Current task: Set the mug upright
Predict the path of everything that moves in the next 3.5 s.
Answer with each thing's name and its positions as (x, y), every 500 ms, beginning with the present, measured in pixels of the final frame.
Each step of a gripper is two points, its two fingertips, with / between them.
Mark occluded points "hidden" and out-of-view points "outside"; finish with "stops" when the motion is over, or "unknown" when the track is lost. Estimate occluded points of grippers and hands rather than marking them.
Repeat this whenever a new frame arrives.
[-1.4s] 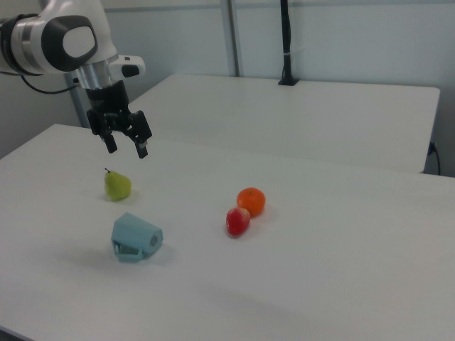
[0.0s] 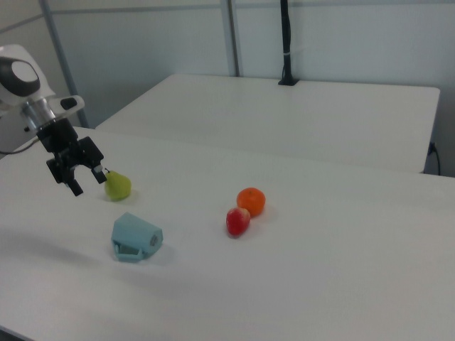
light blue mug: (136, 237) (136, 237) (137, 237) (136, 232) (126, 218) (119, 208) stops
robot gripper: (79, 194)/(102, 181) (104, 214)/(123, 205) (126, 226)/(139, 221) (137, 220)/(142, 220) (130, 210)/(135, 210) (125, 199)/(132, 200) (120, 188)/(139, 189) (116, 177)/(145, 178)

